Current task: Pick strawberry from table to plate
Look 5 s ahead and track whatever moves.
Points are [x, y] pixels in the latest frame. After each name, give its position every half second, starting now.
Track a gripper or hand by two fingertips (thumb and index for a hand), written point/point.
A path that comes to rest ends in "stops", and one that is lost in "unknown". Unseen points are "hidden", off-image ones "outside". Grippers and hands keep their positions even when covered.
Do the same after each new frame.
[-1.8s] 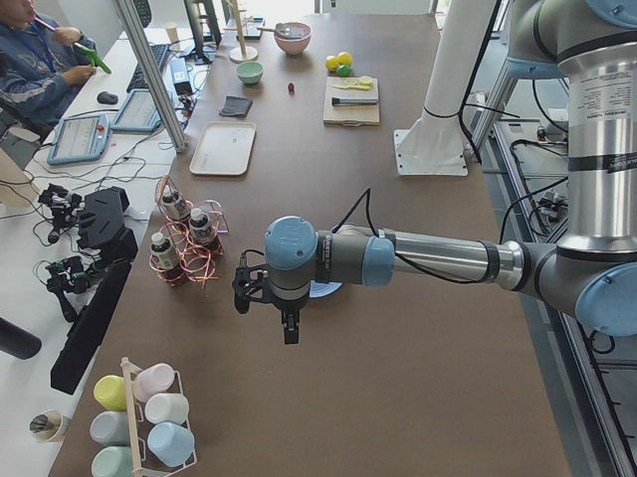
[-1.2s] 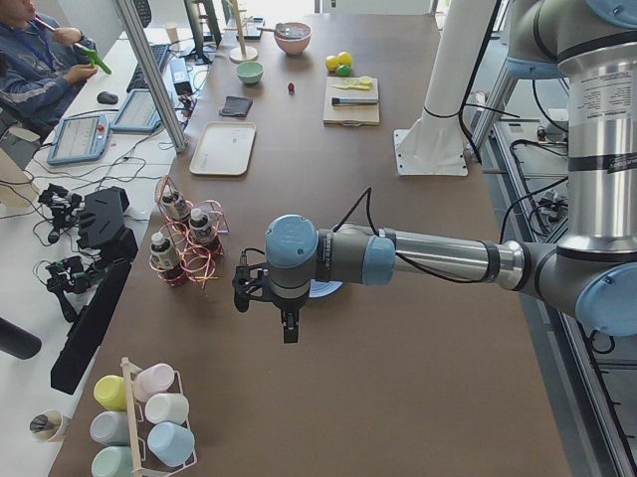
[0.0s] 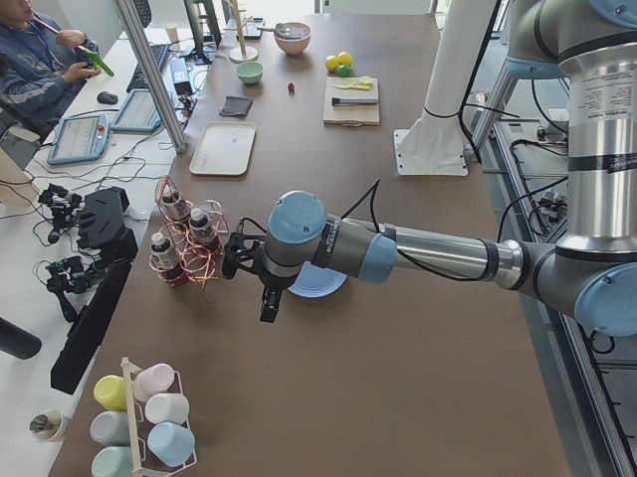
blue plate: [313, 266] [313, 266] [313, 266] [313, 266] [313, 266] [313, 266] [313, 266] [312, 266] [307, 261] [297, 234] [286, 198]
human hand on the left: [88, 64]/[101, 71] [90, 63]/[101, 70] [92, 63]/[101, 70] [90, 62]/[98, 69] [82, 57]/[87, 62] [43, 25]/[39, 22] [24, 9]/[15, 2] [25, 9]/[17, 2] [25, 11]/[17, 4] [46, 26]/[43, 24] [75, 47]/[78, 49]
robot's left gripper: [267, 315]/[274, 278] [254, 318]/[264, 282] [244, 304]/[258, 270] [269, 307]/[276, 274] [292, 318]/[296, 286] [302, 317]/[305, 288] [302, 309]/[306, 284] [298, 304]/[301, 286] [298, 298]/[299, 289] [299, 283]/[299, 282] [283, 234]/[283, 233]
robot's right gripper: [327, 3]/outside [324, 2]/outside [321, 3]/outside [317, 10]/[316, 5] [314, 22]/[314, 16] [314, 32]/[314, 26] stops

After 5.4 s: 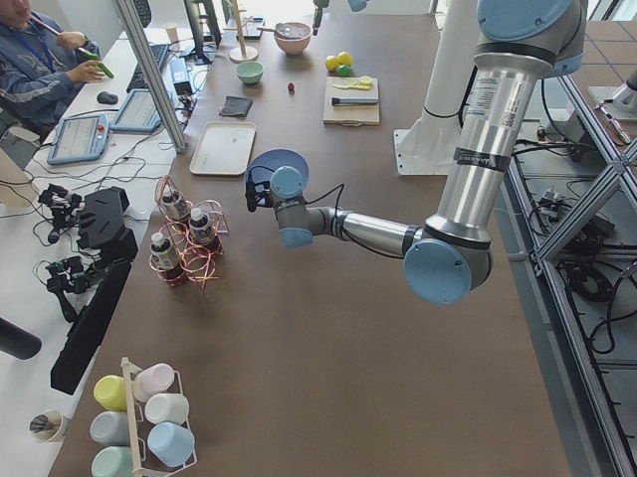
blue plate: [278, 172] [288, 158] [298, 145] stops
robot's left gripper: [277, 208]/[277, 207] [285, 176]/[285, 176] [298, 168]/[298, 167] [302, 165]/[302, 163] [297, 175]/[297, 158] [288, 209]/[291, 185] [287, 241]/[293, 215] stops
robot's right gripper: [315, 33]/[314, 27] [315, 33]/[315, 27] [315, 33]/[315, 27] [315, 34]/[315, 27] [314, 36]/[313, 30] [306, 55]/[307, 47] [298, 79]/[298, 69] [294, 88]/[294, 78] [291, 91]/[291, 82] [290, 88]/[290, 82] [289, 85]/[289, 83]

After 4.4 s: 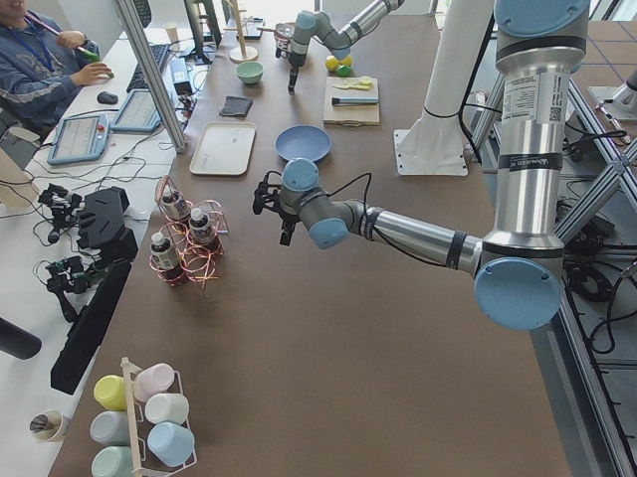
small red strawberry: [291, 88] [293, 97] [295, 105] [297, 116] [301, 128] [304, 140] stops
robot's left gripper: [285, 241]/[291, 215] [285, 241]/[292, 215] [287, 243]/[293, 217] [287, 244]/[294, 218] [288, 243]/[294, 217] [287, 243]/[293, 217] [287, 244]/[293, 217] [288, 243]/[294, 217] [279, 251]/[287, 223] [263, 292]/[276, 262] [255, 318]/[271, 285]
robot's right gripper: [290, 88]/[290, 81] [289, 86]/[289, 83] [290, 95]/[291, 92] [301, 126]/[302, 122] [302, 137]/[303, 133] [303, 141]/[304, 137] [304, 143]/[305, 139] [300, 143]/[304, 133] [285, 119]/[288, 107] [283, 73]/[282, 62] [288, 30]/[285, 19]

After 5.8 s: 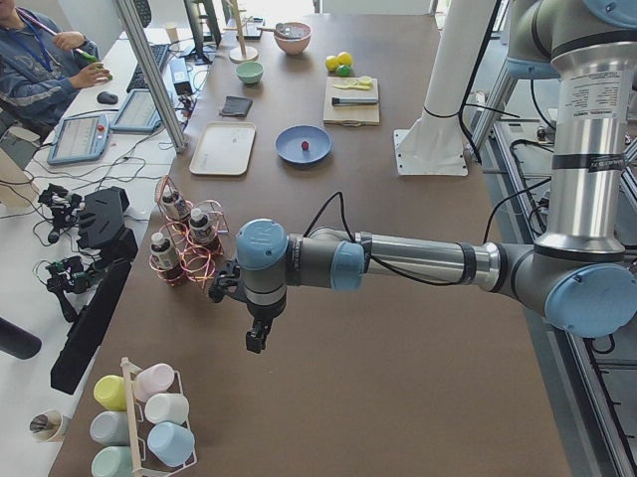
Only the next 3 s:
human hand on the right: [80, 38]/[77, 47] [76, 36]/[72, 44] [72, 34]/[67, 41] stops
robot's left gripper: [263, 349]/[278, 314] [267, 356]/[281, 321] [271, 361]/[284, 325] [272, 363]/[285, 327] [276, 364]/[289, 328] stops
robot's right gripper: [317, 4]/outside [317, 5]/outside [317, 7]/outside [318, 10]/[315, 1] [318, 14]/[315, 5] stops

